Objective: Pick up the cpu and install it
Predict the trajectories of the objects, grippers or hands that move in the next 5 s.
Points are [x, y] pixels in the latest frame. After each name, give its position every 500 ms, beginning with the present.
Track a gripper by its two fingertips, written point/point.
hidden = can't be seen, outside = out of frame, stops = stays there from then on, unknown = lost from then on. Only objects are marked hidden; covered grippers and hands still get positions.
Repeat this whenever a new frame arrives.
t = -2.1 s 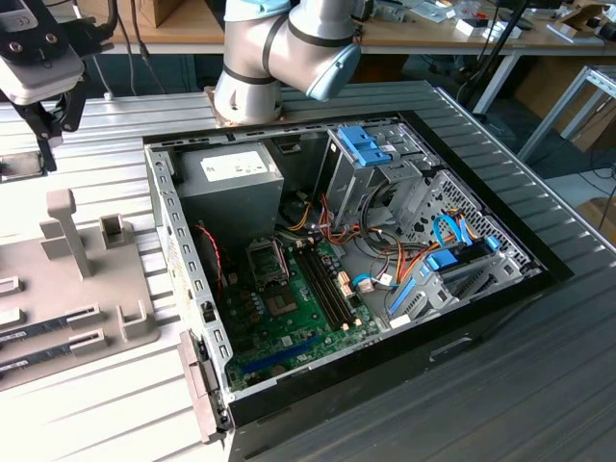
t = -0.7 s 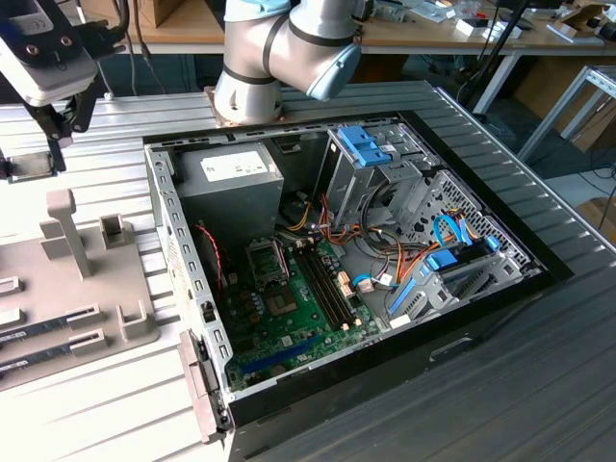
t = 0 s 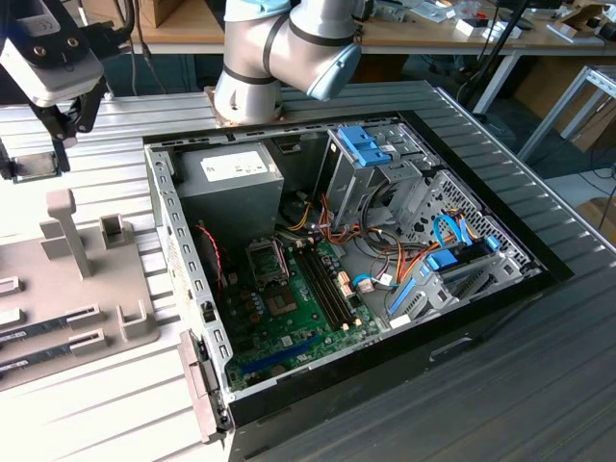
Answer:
square silver CPU chip: [36, 167] [40, 167] [43, 167] [45, 167] [48, 167] [51, 167] [55, 167] [58, 167] [61, 167] [65, 167] [70, 167]
gripper: [58, 164]/[9, 170] [62, 164]/[14, 170] [64, 164]/[16, 170] [67, 164]/[19, 170] [69, 165]/[22, 170] [72, 165]/[25, 170] [75, 165]/[28, 171] [79, 165]/[32, 171] [82, 165]/[36, 171] [86, 166]/[40, 171] [90, 166]/[45, 171]

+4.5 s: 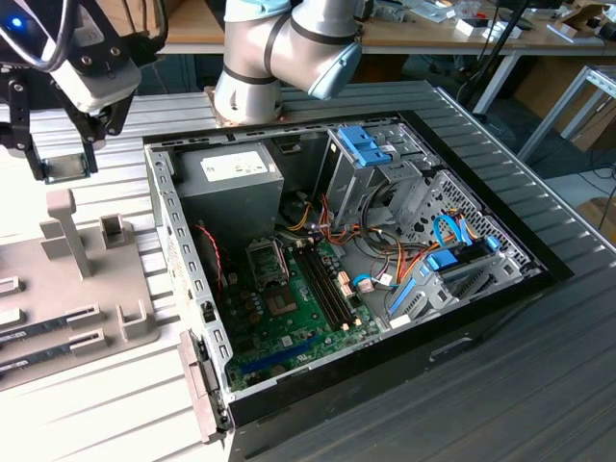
square silver CPU chip: [65, 167] [70, 167] [75, 168] [78, 168] [82, 168] [85, 168] [88, 168] [91, 168] [95, 168] [99, 168] [106, 168]
gripper: [86, 166]/[40, 171] [90, 166]/[45, 171] [95, 166]/[50, 171] [98, 166]/[53, 171] [101, 166]/[57, 172] [105, 166]/[61, 172] [107, 166]/[64, 172] [110, 166]/[67, 172] [113, 166]/[70, 172] [116, 166]/[74, 172] [122, 167]/[80, 172]

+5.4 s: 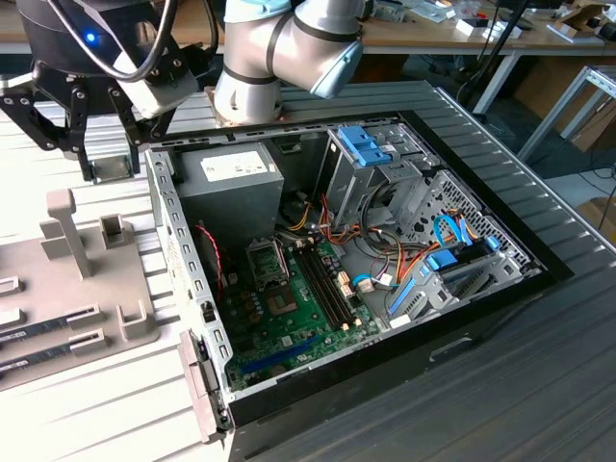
square silver CPU chip: [112, 168] [115, 168] [119, 168] [121, 168] [124, 167] [126, 167] [129, 167] [132, 167] [134, 167] [137, 167] [146, 166]
gripper: [128, 167]/[87, 172] [132, 167]/[92, 172] [136, 167]/[95, 172] [139, 166]/[98, 172] [141, 166]/[101, 171] [143, 166]/[103, 171] [146, 166]/[106, 171] [148, 166]/[109, 171] [151, 166]/[112, 171] [153, 165]/[114, 170] [157, 165]/[118, 170]

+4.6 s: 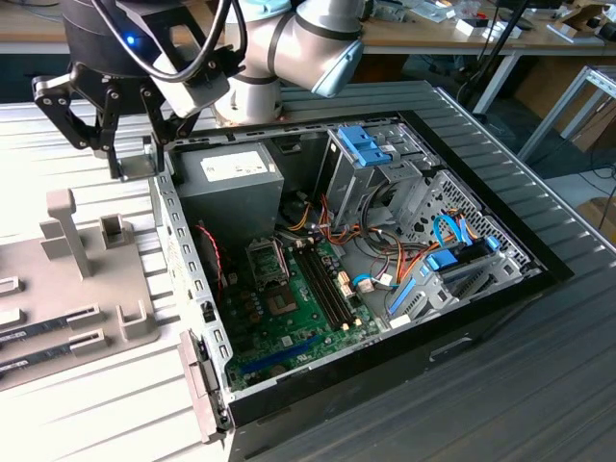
square silver CPU chip: [138, 167] [148, 166] [157, 165] [161, 165] [164, 165] [168, 164] [173, 164] [177, 163] [181, 163] [185, 163] [188, 162]
gripper: [154, 165]/[115, 170] [159, 165]/[120, 170] [171, 164]/[134, 169] [175, 164]/[137, 169] [180, 164]/[143, 168] [183, 163]/[147, 168] [188, 163]/[152, 168] [191, 163]/[156, 167] [195, 163]/[160, 167] [199, 162]/[164, 167] [203, 162]/[168, 167]

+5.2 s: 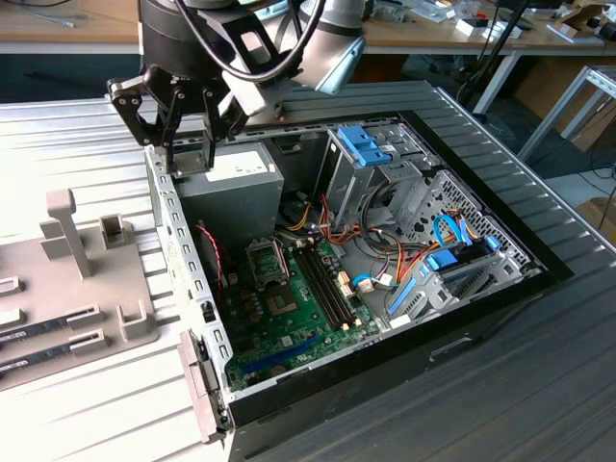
square silver CPU chip: [190, 162] [193, 161] [196, 161] [200, 161] [203, 161] [205, 161] [208, 161] [209, 161] stops
gripper: [204, 162]/[169, 166] [208, 161]/[174, 166] [211, 161]/[177, 166] [214, 161]/[180, 166] [217, 161]/[183, 165] [219, 161]/[186, 165] [221, 161]/[188, 165] stops

